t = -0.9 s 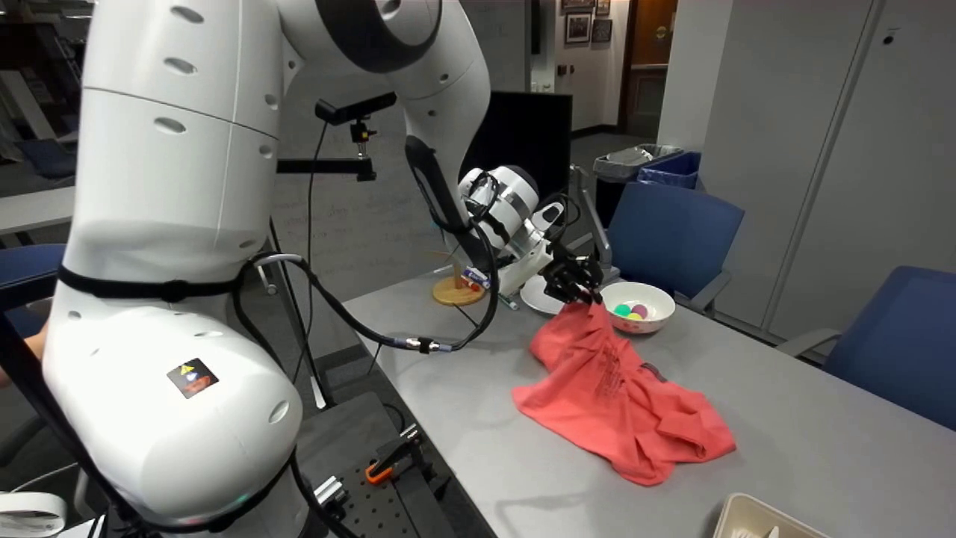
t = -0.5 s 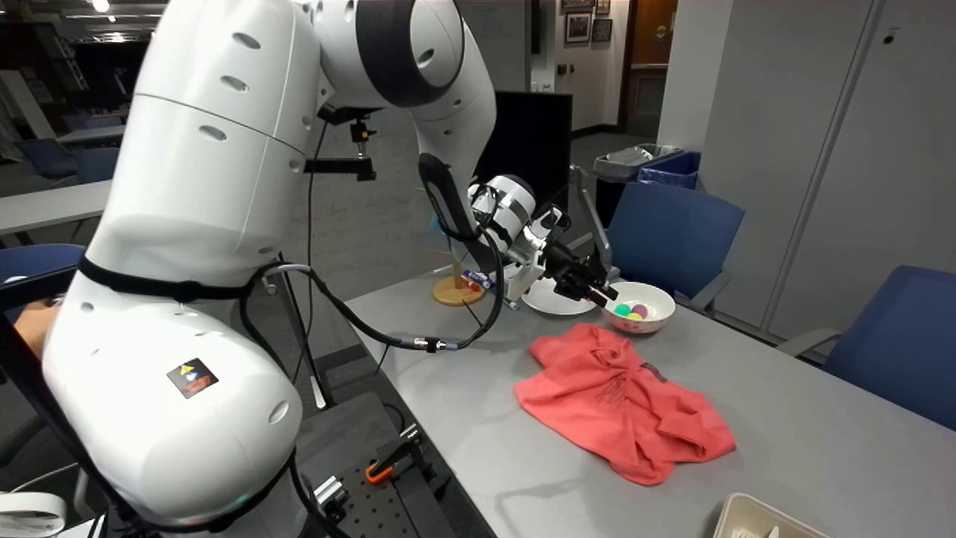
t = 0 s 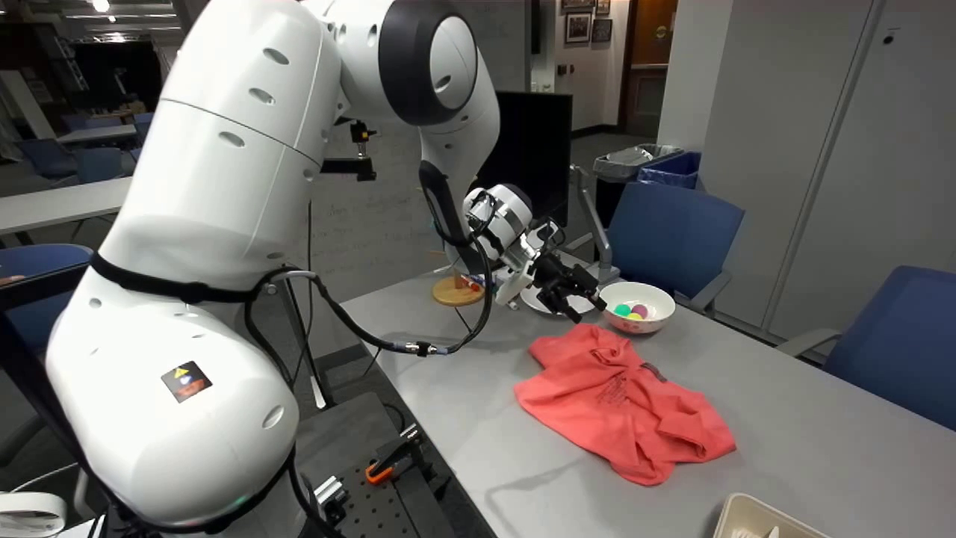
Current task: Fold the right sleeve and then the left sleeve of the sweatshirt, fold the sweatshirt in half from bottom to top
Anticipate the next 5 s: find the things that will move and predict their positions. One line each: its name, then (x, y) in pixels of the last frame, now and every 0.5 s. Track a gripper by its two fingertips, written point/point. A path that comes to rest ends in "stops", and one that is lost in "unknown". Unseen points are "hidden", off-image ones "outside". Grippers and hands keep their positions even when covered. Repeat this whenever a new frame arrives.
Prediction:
gripper: (603, 307)/(581, 318) (588, 324)/(559, 333) (601, 344)/(566, 352) (598, 346)/(564, 354) (582, 350)/(547, 354) (565, 369)/(527, 369) (551, 387)/(516, 380) (543, 394)/(511, 384) (538, 398)/(518, 391) (532, 396)/(530, 395) (566, 387)/(565, 387)

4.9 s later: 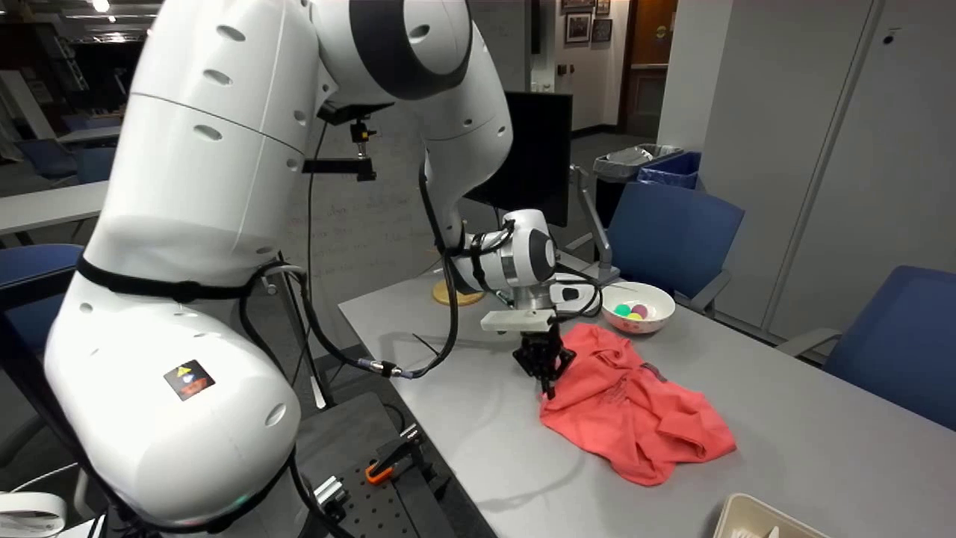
gripper: (550, 396)/(549, 396) (615, 348)/(614, 349) (651, 331)/(650, 332) (647, 331)/(646, 332) (695, 311)/(694, 312) (739, 328)/(732, 333) (752, 313)/(730, 333) (756, 258)/(734, 291) (730, 235)/(705, 265) (688, 252)/(661, 260) (646, 261)/(625, 257)

